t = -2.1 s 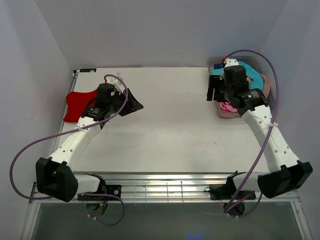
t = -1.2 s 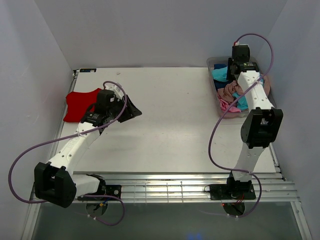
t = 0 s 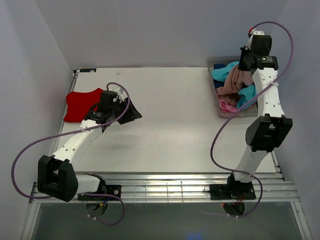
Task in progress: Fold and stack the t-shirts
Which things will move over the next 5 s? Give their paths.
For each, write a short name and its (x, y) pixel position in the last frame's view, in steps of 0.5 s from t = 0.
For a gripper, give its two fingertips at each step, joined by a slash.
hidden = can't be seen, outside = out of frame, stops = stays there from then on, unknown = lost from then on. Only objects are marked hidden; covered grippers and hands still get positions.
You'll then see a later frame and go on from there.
dusty pink t-shirt: (237, 85) (213, 73) (198, 86) (181, 82) (147, 92) (157, 122) (169, 133) (173, 136) stops
turquoise t-shirt: (237, 85) (231, 91) (226, 96) stops
robot's left gripper: (135, 119)/(142, 116) (135, 123)/(141, 120) (133, 125)/(140, 122) (132, 128)/(139, 124) (132, 129)/(138, 126) (127, 128)/(134, 124) (129, 143)/(136, 140) (118, 146)/(127, 142) (115, 125)/(124, 120) stops
robot's right gripper: (241, 66)/(241, 66) (222, 37)/(222, 37) (205, 54)/(205, 54) (178, 39)/(178, 39) (163, 47)/(163, 47) (187, 109)/(192, 109) (164, 121)/(169, 119) (145, 140)/(149, 137) (140, 159)/(144, 155) (138, 162)/(142, 157) (134, 160)/(136, 158)

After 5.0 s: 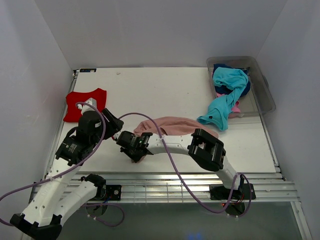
dusty pink t-shirt: (173, 134) (173, 134) (173, 133) (173, 133) (173, 133) (173, 133) (172, 131) (165, 119) (149, 96) (155, 104) (160, 121)
robot's left gripper: (114, 127)/(122, 122) (107, 125)/(116, 120) (130, 116)/(139, 113) (142, 118)/(151, 116) (129, 132)/(139, 129) (126, 143)/(135, 139) (132, 142)/(132, 142) (112, 95)/(112, 95) (90, 62)/(90, 62) (74, 70)/(74, 70) (71, 70)/(71, 70)
robot's right gripper: (134, 159)/(136, 158) (139, 154)/(139, 154) (183, 108)/(183, 108) (200, 133)/(200, 133) (202, 132)/(202, 132) (201, 133)/(201, 133) (201, 133)/(201, 133) (204, 110)/(204, 110) (220, 62)/(220, 62) (235, 59)/(235, 59) (251, 58)/(251, 58)

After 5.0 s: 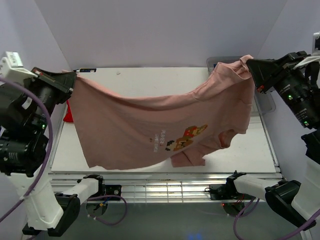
dusty pink t-shirt: (160, 122) (155, 116) (157, 71) (164, 70) (160, 102) (161, 117) (160, 124) stops
robot's left gripper: (75, 71)/(75, 71) (108, 63)/(108, 63) (94, 18)/(94, 18) (103, 72)/(103, 72) (109, 108)/(109, 108) (106, 131)/(106, 131) (107, 145)/(112, 143) (112, 130)/(112, 130) (114, 134)/(114, 134) stops
robot's right gripper: (249, 58)/(249, 58) (190, 68)/(190, 68) (219, 14)/(219, 14) (202, 61)/(202, 61) (198, 98)/(198, 98) (195, 153)/(195, 153) (200, 159)/(206, 159) (196, 139)/(196, 139) (204, 125)/(204, 125) (208, 116)/(211, 116) (214, 117)/(214, 117)

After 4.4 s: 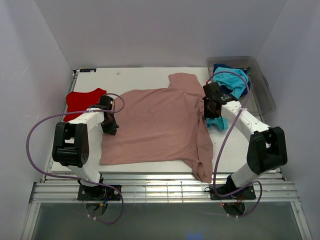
turquoise t-shirt: (224, 98) (225, 97) (225, 96) (228, 90) (237, 93) stops
robot's left gripper: (114, 134)/(114, 134) (114, 132)/(114, 132) (112, 131)/(112, 131) (113, 133)/(113, 133) (112, 131)/(112, 131) (112, 136)/(114, 135) (112, 140)/(116, 139) (112, 140)/(116, 138) (112, 139)/(115, 137) (109, 136)/(115, 134) (99, 128)/(108, 123)
robot's right gripper: (208, 116)/(211, 116) (213, 116)/(215, 116) (215, 105)/(215, 105) (244, 79)/(244, 79) (241, 79)/(256, 80) (212, 119)/(219, 119) (205, 126)/(214, 126) (209, 128)/(209, 128) (218, 124)/(218, 124) (216, 126)/(228, 124) (202, 143)/(210, 142)

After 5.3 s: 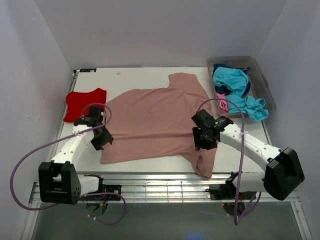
robot's left gripper: (103, 148)/(110, 144) (103, 162)/(110, 156) (98, 162)/(105, 155) (99, 165)/(105, 158) (102, 159)/(104, 157) (102, 157)/(104, 155) (103, 155)/(104, 153) (103, 153)/(104, 151) (102, 150)/(103, 149) (99, 149)/(100, 147) (100, 148)/(100, 147)
robot's right gripper: (198, 149)/(206, 149) (193, 156)/(202, 154) (192, 155)/(200, 154) (195, 158)/(204, 158) (202, 167)/(212, 167) (204, 170)/(214, 170) (209, 174)/(217, 175) (209, 176)/(216, 176) (209, 175)/(213, 175) (209, 175)/(209, 175) (204, 161)/(204, 161)

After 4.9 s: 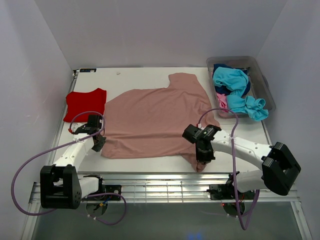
dusty pink t-shirt: (162, 122) (162, 121) (161, 120) (161, 119) (161, 119) (161, 119) (161, 117) (162, 114) (163, 110) (163, 108) (163, 107)
robot's left gripper: (100, 148)/(100, 147) (100, 143)/(100, 143) (99, 135)/(99, 135) (102, 151)/(105, 148) (104, 157)/(110, 152) (109, 152)/(109, 152) (109, 141)/(109, 141) (106, 131)/(106, 131) (109, 121)/(109, 121) (105, 108)/(108, 106) (106, 108)/(106, 108)
robot's right gripper: (205, 163)/(205, 163) (207, 152)/(207, 152) (210, 129)/(210, 129) (209, 132)/(209, 132) (207, 132)/(207, 132) (209, 132)/(209, 132) (211, 121)/(211, 121) (218, 111)/(218, 111) (216, 102)/(216, 102) (208, 92)/(217, 90) (215, 97)/(215, 97)

